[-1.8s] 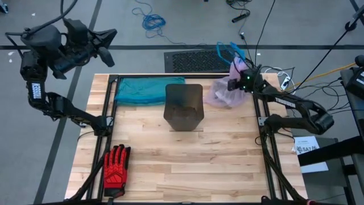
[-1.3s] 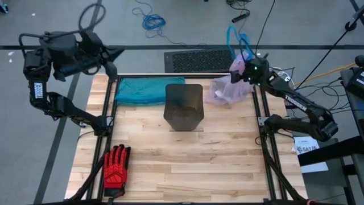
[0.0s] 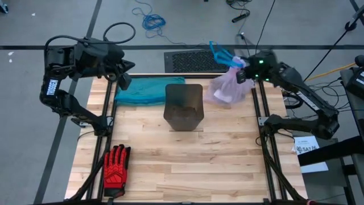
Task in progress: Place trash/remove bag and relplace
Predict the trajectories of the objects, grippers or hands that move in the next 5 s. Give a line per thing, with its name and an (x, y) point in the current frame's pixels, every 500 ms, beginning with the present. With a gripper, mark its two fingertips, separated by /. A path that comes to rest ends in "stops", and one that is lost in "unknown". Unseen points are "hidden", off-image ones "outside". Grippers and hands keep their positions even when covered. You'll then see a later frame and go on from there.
robot's left gripper: (134, 65)/(134, 65) (134, 65)/(134, 65) (135, 65)/(135, 65) (137, 66)/(138, 66) (137, 64)/(139, 67) (137, 64)/(139, 67) (139, 64)/(141, 67) (146, 73)/(148, 76) (146, 90)/(148, 92) (144, 99)/(145, 100) (153, 96)/(154, 101)
robot's right gripper: (241, 69)/(241, 69) (232, 85)/(232, 85) (230, 92)/(230, 92) (233, 80)/(233, 80) (234, 80)/(240, 78) (233, 76)/(233, 76) (229, 86)/(229, 86) (239, 56)/(239, 56) (245, 47)/(246, 46) (244, 47)/(245, 47) (240, 49)/(243, 47)

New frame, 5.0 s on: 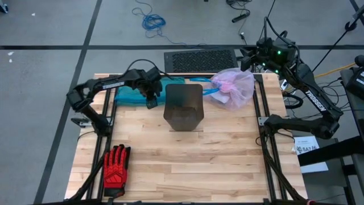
teal trash bag: (150, 91) (150, 91) (149, 86) (147, 72) (145, 59) (145, 53) (146, 53) (151, 52) (157, 49) (169, 58) (191, 70)
robot's left gripper: (153, 96)/(154, 101) (152, 94)/(154, 97) (151, 86)/(151, 86) (136, 56)/(136, 56) (127, 36)/(127, 36) (127, 27)/(127, 27) (130, 26)/(130, 26) (134, 30)/(134, 30) (119, 25)/(119, 25) (130, 34)/(130, 34) (165, 54)/(165, 54)
robot's right gripper: (240, 49)/(243, 47) (240, 49)/(244, 47) (240, 47)/(244, 45) (235, 45)/(238, 42) (211, 56)/(213, 53) (172, 73)/(177, 68) (143, 73)/(153, 66) (145, 60)/(155, 56) (164, 53)/(164, 53) (206, 45)/(206, 45) (232, 43)/(232, 43)

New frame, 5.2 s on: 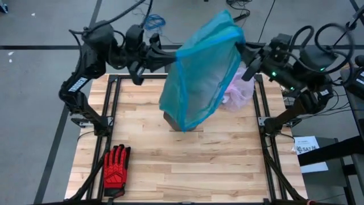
teal trash bag: (202, 73) (195, 85) (199, 78) (201, 73) (202, 68) (200, 64) (198, 63) (196, 61) (187, 70) (180, 82) (176, 91)
robot's left gripper: (174, 58)/(174, 58) (173, 54)/(173, 54) (180, 56)/(180, 56) (179, 48)/(179, 48) (176, 40)/(176, 40) (171, 40)/(171, 40) (166, 38)/(166, 38) (168, 37)/(168, 37) (168, 48)/(168, 48) (168, 61)/(168, 61) (165, 67)/(165, 67)
robot's right gripper: (236, 44)/(236, 44) (227, 59)/(227, 59) (231, 54)/(231, 54) (232, 45)/(232, 45) (234, 37)/(234, 37) (220, 41)/(220, 41) (215, 35)/(215, 35) (216, 32)/(216, 32) (197, 57)/(197, 57) (189, 73)/(189, 73) (180, 96)/(180, 96)

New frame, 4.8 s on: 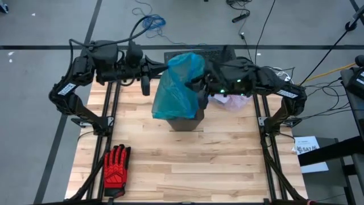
teal trash bag: (178, 88) (173, 95) (175, 93) (179, 88) (179, 88) (179, 89) (176, 91) (170, 96) (164, 99) (157, 103) (160, 106)
dark gray trash bin: (184, 107) (184, 107) (184, 107) (184, 107) (184, 107) (184, 107) (184, 107) (183, 108) (180, 112) (178, 115) (177, 116)
robot's left gripper: (168, 66)/(168, 66) (162, 73)/(162, 73) (157, 72)/(157, 72) (155, 72)/(155, 72) (154, 73)/(154, 73) (154, 72)/(154, 72) (152, 71)/(152, 71) (152, 74)/(152, 74) (146, 74)/(146, 74) (144, 77)/(144, 77) (148, 80)/(148, 80)
robot's right gripper: (185, 84)/(185, 84) (178, 107)/(178, 107) (182, 107)/(183, 100) (209, 71)/(209, 71) (205, 79)/(206, 76) (217, 62)/(222, 58) (203, 62)/(204, 62) (182, 92)/(182, 92) (176, 106)/(176, 106) (167, 123)/(167, 123) (181, 121)/(181, 121)

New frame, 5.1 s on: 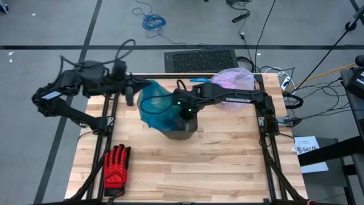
teal trash bag: (161, 106) (165, 108) (167, 109) (168, 108) (169, 108) (169, 106) (172, 104) (175, 105) (178, 106) stops
robot's left gripper: (152, 82)/(152, 82) (160, 85)/(160, 85) (172, 84)/(172, 84) (176, 80)/(176, 80) (174, 84)/(174, 84) (161, 73)/(162, 78) (140, 91)/(140, 92) (156, 109)/(156, 109) (174, 115)/(174, 115) (175, 111)/(175, 111) (161, 103)/(161, 103)
robot's right gripper: (182, 119)/(182, 119) (189, 110)/(189, 110) (190, 117)/(191, 115) (176, 132)/(182, 124) (176, 122)/(176, 122) (180, 120)/(180, 120) (185, 117)/(185, 117) stops

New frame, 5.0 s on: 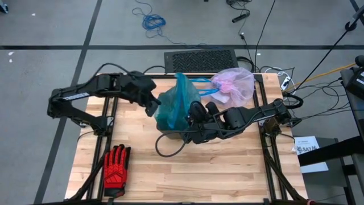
teal trash bag: (178, 105) (180, 109) (179, 114) (176, 115) stops
robot's left gripper: (161, 103)/(161, 103) (174, 115)/(174, 115) (173, 115)/(173, 115) (171, 102)/(171, 102) (155, 86)/(155, 86) (146, 83)/(146, 83) (143, 84)/(144, 86) (138, 88)/(140, 92) (139, 89)/(141, 94) (139, 88)/(141, 92) (140, 86)/(143, 90)
robot's right gripper: (186, 117)/(186, 117) (186, 117)/(186, 117) (186, 117)/(186, 117) (183, 115)/(183, 115) (172, 118)/(172, 118) (169, 126)/(169, 126) (167, 129)/(169, 126) (168, 131)/(172, 123) (163, 130)/(169, 123) (160, 134)/(167, 128) (161, 124)/(162, 124)

